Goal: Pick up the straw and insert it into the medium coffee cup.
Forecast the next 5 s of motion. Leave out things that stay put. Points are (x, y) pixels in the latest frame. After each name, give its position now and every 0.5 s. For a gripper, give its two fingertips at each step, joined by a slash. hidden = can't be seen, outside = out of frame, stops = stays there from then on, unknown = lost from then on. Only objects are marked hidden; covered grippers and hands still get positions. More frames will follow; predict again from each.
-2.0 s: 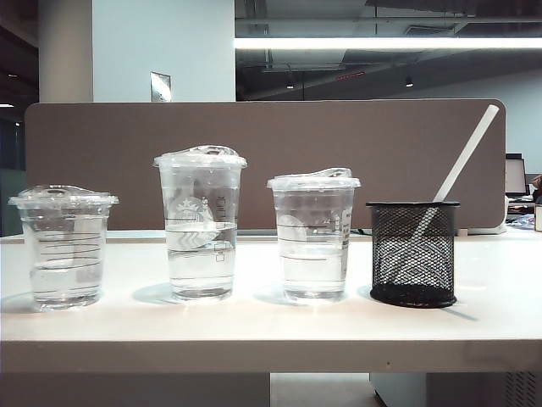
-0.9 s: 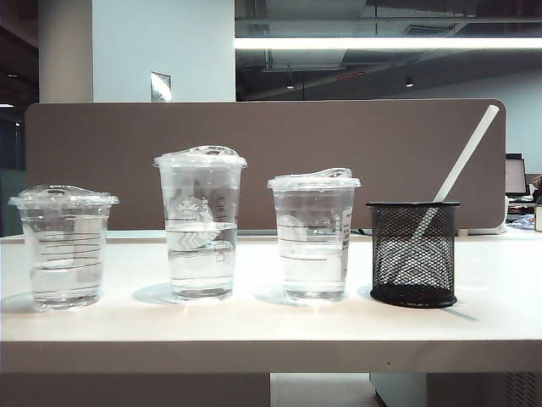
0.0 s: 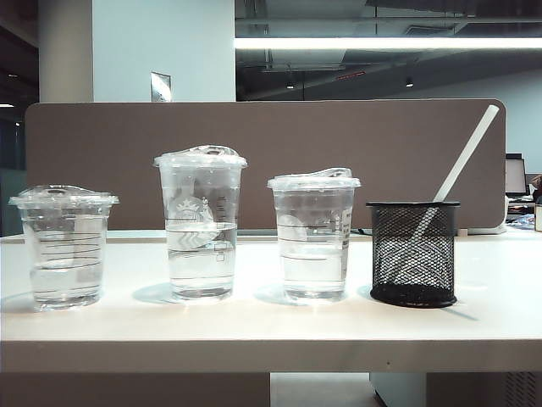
white straw: (439, 199) (439, 199) (439, 199) (439, 199) (438, 199) (435, 198) (432, 197) (422, 183) (403, 130) (378, 58) (368, 90)
black mesh pen holder: (413, 254) (413, 254) (413, 254) (413, 254) (413, 254) (411, 254) (409, 254) (400, 252) (392, 251) stops
robot's right gripper: outside outside outside (496, 175)/(532, 188) (473, 188)/(511, 197) (426, 162)/(458, 171) (430, 167)/(442, 170) (432, 164)/(435, 164) (407, 76)/(409, 76) (380, 5)/(381, 5) (375, 24)/(376, 25)

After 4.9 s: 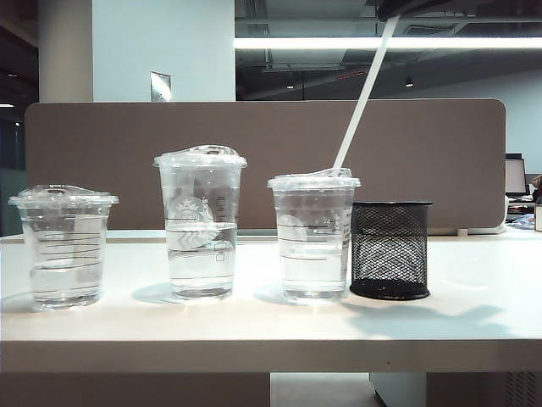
white straw: (371, 77) (358, 134) (343, 178) (337, 193) stops
robot's right gripper: (374, 19)/(375, 19) (350, 49)/(361, 55) outside outside outside (523, 116)/(524, 117) (533, 186)/(534, 186) (534, 186)/(535, 187) (534, 186)/(535, 187) (534, 186)/(535, 187) outside

